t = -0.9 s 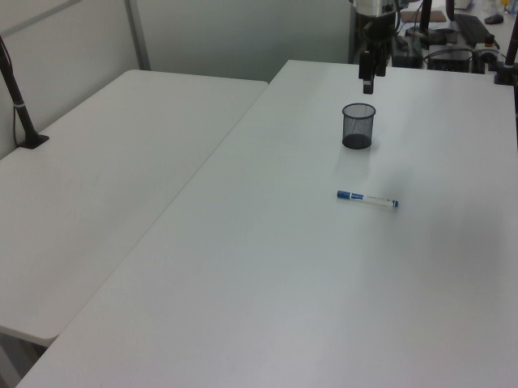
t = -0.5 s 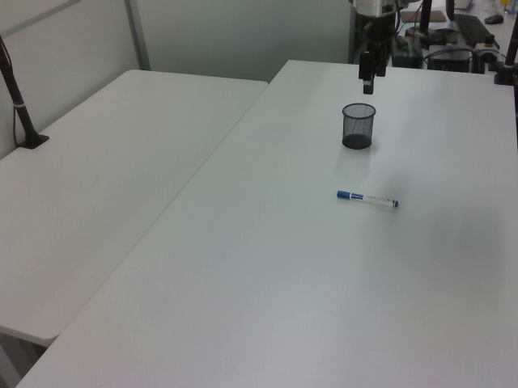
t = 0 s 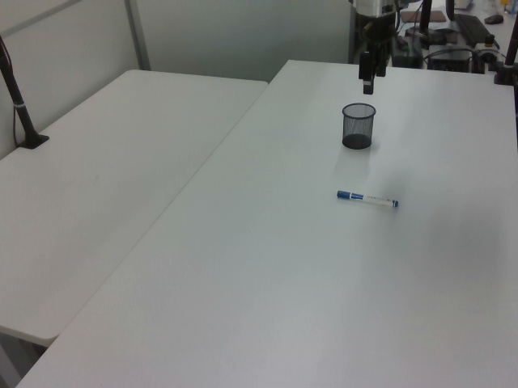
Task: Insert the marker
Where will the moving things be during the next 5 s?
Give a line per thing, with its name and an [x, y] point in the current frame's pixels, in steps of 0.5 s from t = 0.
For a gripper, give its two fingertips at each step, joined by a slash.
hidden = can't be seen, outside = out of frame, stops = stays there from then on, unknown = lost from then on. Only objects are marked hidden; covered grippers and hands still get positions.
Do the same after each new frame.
blue and white marker: [367, 199] [367, 199] [367, 199] [367, 199] [367, 199] [367, 199] [367, 199] [367, 199] [363, 193] [345, 137] [335, 91]
gripper: [380, 78]/[368, 94] [379, 81]/[368, 97] [377, 89]/[366, 105] [363, 110]/[353, 127] [345, 150]/[335, 169] [344, 175]/[337, 189] [342, 185]/[336, 199] [343, 194]/[340, 200] [341, 194]/[340, 198] [322, 130]/[319, 134] [318, 74]/[314, 76]

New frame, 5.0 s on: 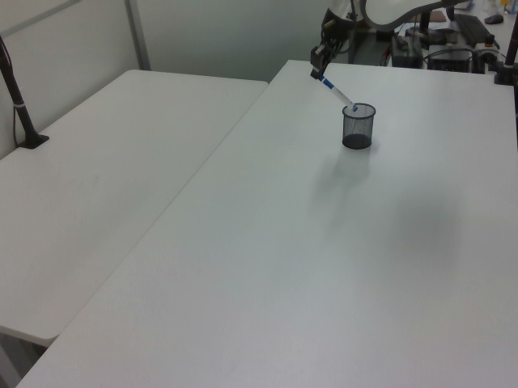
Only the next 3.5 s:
blue and white marker: [335, 91] [336, 78] [346, 93] [353, 110] [356, 118] stops
gripper: [318, 75]/[314, 77] [322, 58]/[318, 60] [335, 74]/[331, 77] [337, 86]/[333, 88] [344, 79]/[328, 90] [352, 82]/[335, 96] [368, 79]/[353, 94] [380, 74]/[368, 89]

